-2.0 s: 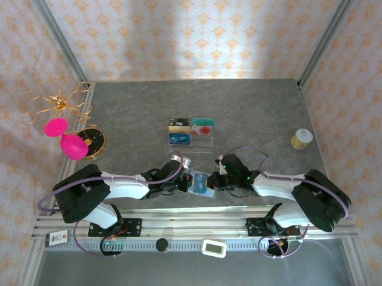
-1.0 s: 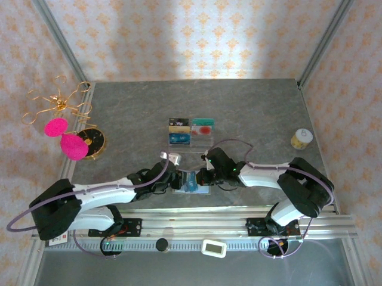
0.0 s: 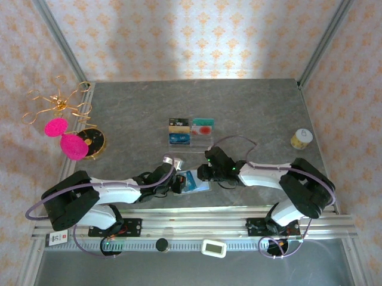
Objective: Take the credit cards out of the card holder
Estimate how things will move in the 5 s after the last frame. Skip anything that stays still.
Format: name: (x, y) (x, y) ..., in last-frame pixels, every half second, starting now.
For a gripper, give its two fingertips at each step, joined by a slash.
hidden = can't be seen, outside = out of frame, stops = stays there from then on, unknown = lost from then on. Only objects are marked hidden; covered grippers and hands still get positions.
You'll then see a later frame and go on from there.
blue credit card: (188, 182) (188, 182) (187, 182) (187, 182) (189, 181) (194, 181) (194, 181) (193, 181) (199, 172) (200, 161) (192, 148)
robot's left gripper: (185, 180)/(185, 180) (185, 180)/(185, 180) (185, 180)/(185, 180) (185, 180)/(185, 180) (183, 180)/(186, 180) (185, 180)/(186, 181) (190, 179)/(190, 179) (191, 179)/(191, 179) (187, 175)/(192, 177) (179, 159)/(192, 161) (167, 146)/(185, 147)
robot's right gripper: (199, 173)/(202, 173) (190, 176)/(194, 176) (189, 178)/(193, 178) (188, 178)/(191, 178) (193, 177)/(193, 177) (201, 179)/(201, 179) (201, 179)/(201, 179) (197, 180)/(199, 180) (205, 174)/(205, 174) (201, 145)/(201, 145) (187, 130)/(187, 130)

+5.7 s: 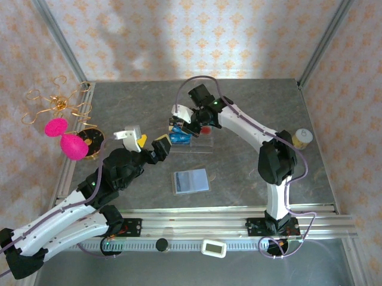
blue credit card: (180, 130) (180, 135) stops
robot's left gripper: (146, 135)/(166, 135) (146, 134)/(167, 134) (145, 134)/(166, 133) (146, 134)/(166, 134) (151, 137)/(170, 138) (152, 149)/(170, 148) (152, 152)/(169, 151) (164, 164)/(170, 163) (182, 177)/(183, 177) (192, 175)/(198, 177) (174, 178)/(175, 178)
robot's right gripper: (183, 130)/(183, 130) (181, 132)/(181, 132) (180, 136)/(180, 136) (179, 137)/(180, 132) (174, 132)/(178, 126) (182, 174)/(189, 170) (180, 181)/(184, 179) (185, 179)/(185, 179) (185, 177)/(191, 174) (203, 164)/(210, 163) (185, 180)/(191, 178)

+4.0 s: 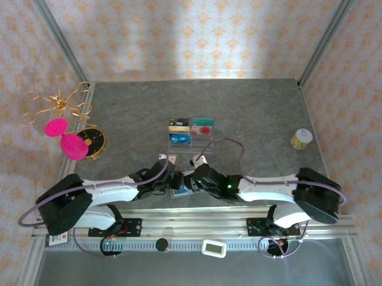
robot's left gripper: (182, 176)/(183, 177) (192, 175)/(198, 176) (174, 178)/(175, 178) (172, 178)/(173, 178) (173, 183)/(173, 183) (173, 183)/(173, 183) (173, 182)/(173, 182) (176, 181)/(176, 181) (176, 181)/(176, 181) stops
robot's right gripper: (186, 177)/(192, 174) (203, 164)/(210, 163) (185, 180)/(191, 179) (179, 184)/(185, 182) (180, 183)/(185, 181) (181, 183)/(186, 182) (183, 180)/(189, 178) (184, 179)/(189, 178) (181, 183)/(186, 182) (189, 180)/(195, 179) (188, 177)/(193, 176)

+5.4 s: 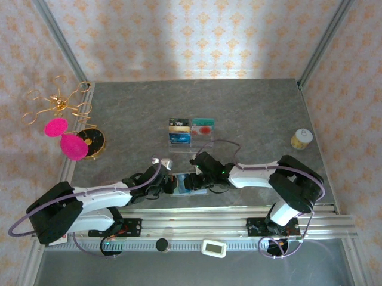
blue credit card: (184, 184) (184, 184) (184, 184) (184, 184) (184, 184) (183, 184) (183, 182) (190, 180) (187, 161) (183, 141) (176, 121)
robot's left gripper: (176, 181)/(176, 181) (175, 181)/(175, 181) (179, 180)/(179, 180) (179, 180)/(179, 180) (179, 180)/(179, 180) (179, 180)/(179, 180) (178, 180)/(178, 180) (178, 180)/(179, 180) (173, 176)/(181, 177) (163, 172)/(180, 172) (160, 167)/(178, 167)
robot's right gripper: (186, 185)/(191, 184) (187, 183)/(192, 182) (187, 183)/(192, 182) (187, 183)/(192, 182) (187, 183)/(191, 183) (187, 184)/(190, 184) (189, 181)/(189, 181) (196, 179)/(196, 179) (199, 172)/(199, 172) (191, 143)/(191, 143) (182, 120)/(182, 120)

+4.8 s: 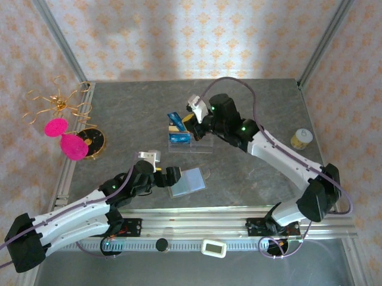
blue credit card: (177, 122) (176, 123) (179, 132) (180, 134) (182, 134) (181, 136) stops
robot's left gripper: (161, 169)/(179, 169) (155, 159)/(174, 160) (149, 155)/(169, 156) (149, 154)/(169, 155) (148, 154)/(169, 155) (149, 154)/(170, 155) (150, 157)/(168, 156) (150, 163)/(166, 161) (151, 168)/(164, 166) (169, 176)/(169, 176) (188, 179)/(190, 180)
robot's right gripper: (184, 122)/(184, 122) (180, 120)/(180, 120) (183, 129)/(183, 129) (184, 131)/(184, 131) (185, 129)/(185, 129) (178, 136)/(180, 128) (176, 138)/(182, 132) (172, 183)/(179, 177) (177, 182)/(178, 181) (182, 181)/(182, 181) (191, 171)/(198, 170)

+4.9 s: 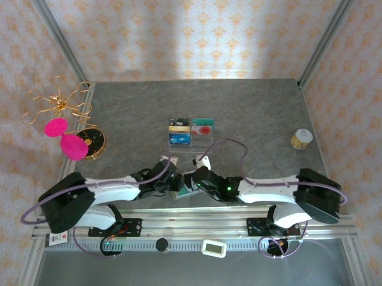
teal credit card: (182, 186) (190, 184) (190, 184) (189, 184) (191, 184) stops
robot's left gripper: (182, 180)/(184, 180) (190, 176)/(196, 177) (183, 182)/(183, 182) (182, 181)/(182, 181) (181, 180)/(181, 180) (188, 177)/(189, 177) (188, 181)/(188, 181) stops
robot's right gripper: (187, 175)/(194, 173) (197, 168)/(203, 167) (193, 176)/(197, 176) (194, 180)/(195, 180) (200, 180)/(200, 180) (200, 180)/(200, 180) (198, 180)/(202, 180) stops

